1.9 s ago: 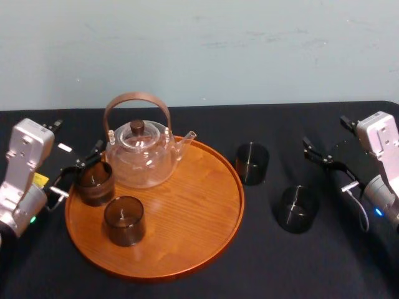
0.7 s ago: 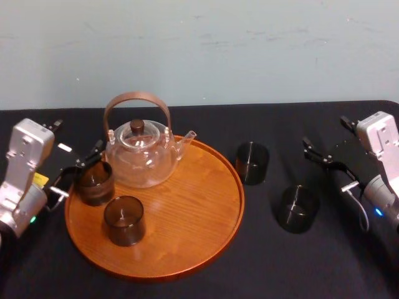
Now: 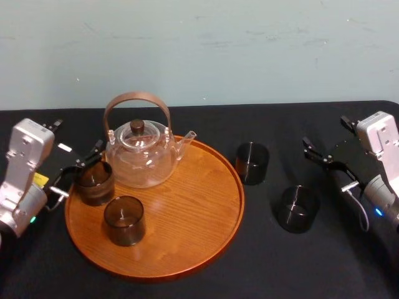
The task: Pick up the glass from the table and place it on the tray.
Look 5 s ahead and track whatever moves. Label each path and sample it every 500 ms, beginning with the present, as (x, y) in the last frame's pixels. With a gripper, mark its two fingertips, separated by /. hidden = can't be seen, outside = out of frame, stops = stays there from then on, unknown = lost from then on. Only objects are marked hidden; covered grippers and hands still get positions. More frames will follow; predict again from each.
dark tinted glass: (298, 209) (298, 209) (298, 209) (298, 209) (298, 209) (298, 209) (298, 209) (298, 209) (298, 209) (298, 209) (289, 193)
robot's right gripper: (307, 137)/(342, 119) (310, 142)/(345, 124) (320, 167)/(352, 146) (321, 204)/(349, 178) (315, 227)/(339, 199) (307, 226)/(330, 200) (294, 220)/(318, 196) (285, 212)/(309, 190) (284, 209)/(306, 188) (285, 209)/(306, 188) (285, 200)/(306, 180)

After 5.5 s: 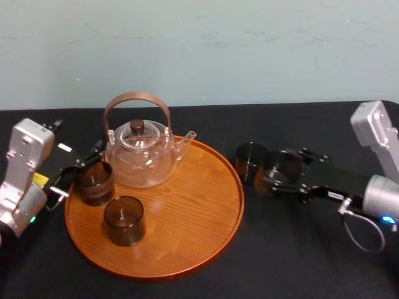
dark tinted glass: (278, 174) (232, 169) (193, 191) (182, 214) (184, 220) (187, 222) (189, 224) stops
robot's right gripper: (264, 177)/(285, 154) (216, 172)/(235, 146) (180, 197)/(196, 167) (169, 220)/(184, 190) (171, 226)/(186, 197) (173, 228)/(188, 199) (176, 229)/(191, 201) (175, 231)/(192, 200) (175, 231)/(192, 200) (189, 233)/(205, 201) (226, 222)/(241, 188)

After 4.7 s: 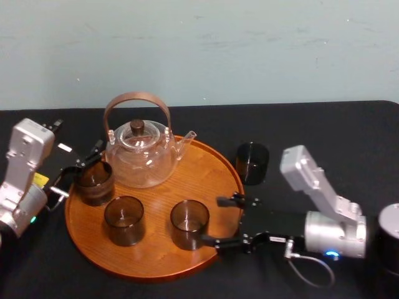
dark tinted glass: (252, 163) (252, 163) (252, 163) (252, 163) (252, 163) (252, 163) (252, 163) (253, 162) (253, 162) (256, 157) (260, 150)
robot's right gripper: (202, 235)/(216, 201) (242, 204)/(261, 174) (270, 174)/(296, 154) (270, 167)/(297, 151) (258, 169)/(284, 152) (247, 166)/(273, 150) (240, 163)/(265, 148) (239, 162)/(265, 147) (240, 161)/(264, 147) (241, 161)/(264, 147) (246, 153)/(270, 140)

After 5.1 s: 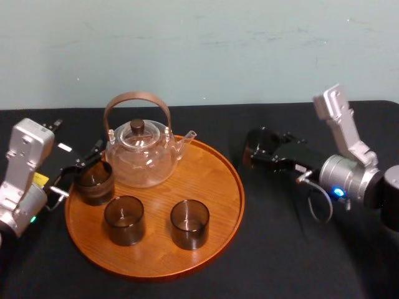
dark tinted glass: (261, 149) (259, 135) (235, 149) (212, 165) (208, 172) (207, 176) (209, 178) (207, 180) stops
robot's right gripper: (248, 149)/(271, 136) (249, 131)/(273, 115) (219, 151)/(240, 131) (198, 169)/(218, 148) (195, 176)/(214, 154) (194, 181)/(213, 160) (196, 182)/(215, 161) (195, 183)/(216, 160) (195, 183)/(216, 160) (205, 186)/(225, 163) (235, 182)/(256, 157)

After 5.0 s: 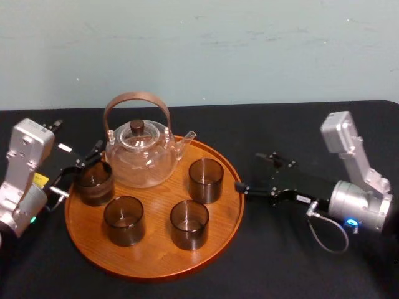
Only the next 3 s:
robot's right gripper: (235, 182)/(256, 157) (273, 143)/(302, 126) (297, 140)/(330, 128) (295, 150)/(327, 138) stops

